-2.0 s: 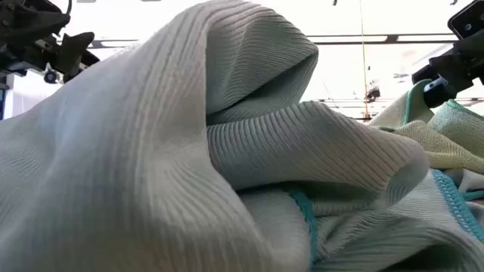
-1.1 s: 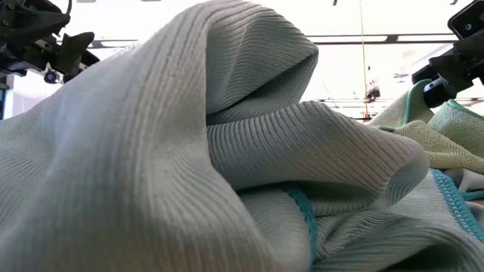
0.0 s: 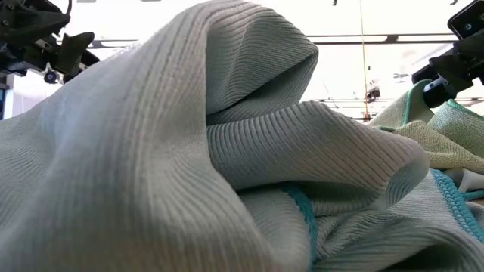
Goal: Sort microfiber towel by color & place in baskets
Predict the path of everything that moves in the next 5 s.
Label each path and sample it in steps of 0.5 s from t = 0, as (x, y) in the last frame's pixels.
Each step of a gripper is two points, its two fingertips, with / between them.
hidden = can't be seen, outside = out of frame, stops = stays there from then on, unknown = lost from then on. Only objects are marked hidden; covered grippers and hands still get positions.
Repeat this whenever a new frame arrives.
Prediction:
robot's left gripper: (88, 32)/(67, 18) (88, 32)/(67, 18) (88, 32)/(67, 18) (87, 32)/(67, 18) (88, 32)/(67, 18) (87, 32)/(67, 18) (88, 32)/(67, 18) (88, 32)/(67, 18) (88, 32)/(67, 18) (95, 37)/(77, 24) (120, 44)/(113, 34)
robot's right gripper: (455, 52)/(434, 65) (455, 52)/(434, 65) (451, 53)/(430, 64) (451, 52)/(430, 64) (447, 53)/(428, 65) (447, 53)/(428, 65) (448, 53)/(428, 65) (448, 53)/(428, 65) (447, 53)/(428, 65) (436, 55)/(420, 69) (390, 59)/(385, 69)

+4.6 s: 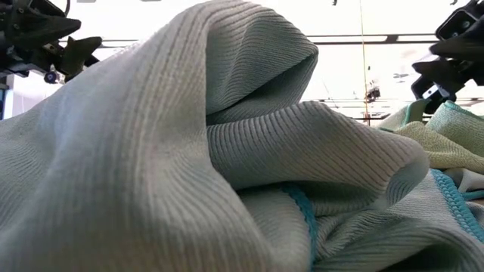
robot's left gripper: (96, 37)/(78, 24) (123, 44)/(118, 35) (116, 32)/(116, 23) outside outside outside outside (137, 12)/(132, 4) (146, 49)/(143, 43) (155, 61)/(152, 56) (155, 55)/(152, 50)
robot's right gripper: (426, 58)/(413, 70) (386, 61)/(383, 71) (376, 48)/(376, 57) outside/(374, 8) outside outside outside (453, 10)/(450, 17) (420, 49)/(421, 51) (427, 82)/(429, 82) (408, 100)/(408, 99)

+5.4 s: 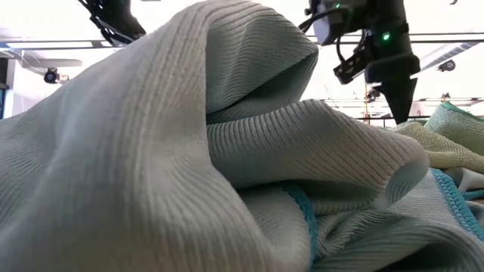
robot's left gripper: (153, 48)/(150, 43) (151, 44)/(149, 38) (151, 45)/(149, 38) (151, 45)/(149, 38) (151, 46)/(150, 39) (153, 51)/(152, 43) (159, 53)/(159, 45) stops
robot's right gripper: (403, 113)/(404, 110) (399, 124)/(398, 120) (380, 110)/(380, 107) (402, 86)/(400, 91) (406, 90)/(400, 96) (429, 113)/(421, 118) (398, 121)/(392, 126) (387, 133)/(382, 138) (397, 161)/(392, 164) (402, 177)/(396, 179) (382, 170)/(381, 171)

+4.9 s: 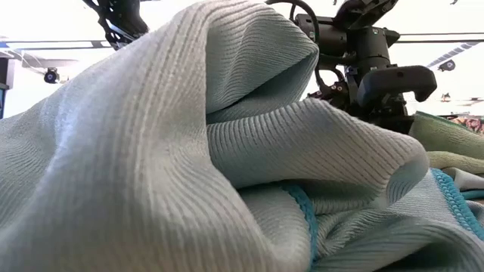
light green microfiber towel: (442, 149) (439, 145) (414, 137) (367, 121) (345, 110) hidden hidden hidden hidden hidden hidden
robot's left gripper: (160, 54)/(159, 47) (160, 54)/(158, 48) (160, 54)/(158, 48) (160, 53)/(158, 47) (160, 50)/(158, 45) (162, 17)/(161, 14) outside outside outside outside outside
robot's right gripper: (385, 172)/(384, 173) (393, 149)/(393, 149) (368, 105)/(368, 105) (331, 57)/(331, 57) (325, 50)/(325, 50) (352, 46)/(352, 46) (361, 61)/(362, 60) (359, 66)/(363, 68) (369, 60)/(372, 63) (423, 83)/(426, 84) (452, 121)/(455, 124)

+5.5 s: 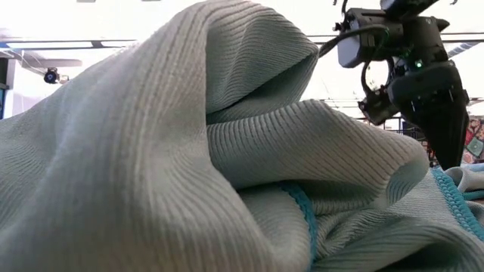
blue-gray microfiber towel with tags: (461, 184) (461, 184) (461, 184) (459, 183) (447, 177) (372, 130) (254, 75) (196, 57) (193, 56) stops
robot's right gripper: (454, 156)/(458, 158) (471, 178)/(477, 178) (458, 180)/(463, 179) (449, 180)/(450, 180) (395, 155)/(395, 155) (296, 51)/(296, 51) outside outside outside outside outside

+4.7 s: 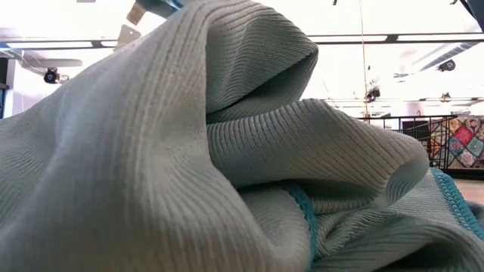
blue-gray microfiber towel with tags: (194, 53) (194, 53) (193, 54) (192, 54) (184, 56) (167, 57) (150, 58) (134, 62) (121, 70) (130, 84) (132, 92)
robot's left gripper: outside outside outside outside outside outside outside outside (125, 12)/(125, 12) (140, 22)/(141, 23) (135, 21)/(140, 24)
robot's right gripper: outside outside outside outside outside outside (231, 5)/(238, 8) (240, 9)/(248, 12) outside/(246, 4) stops

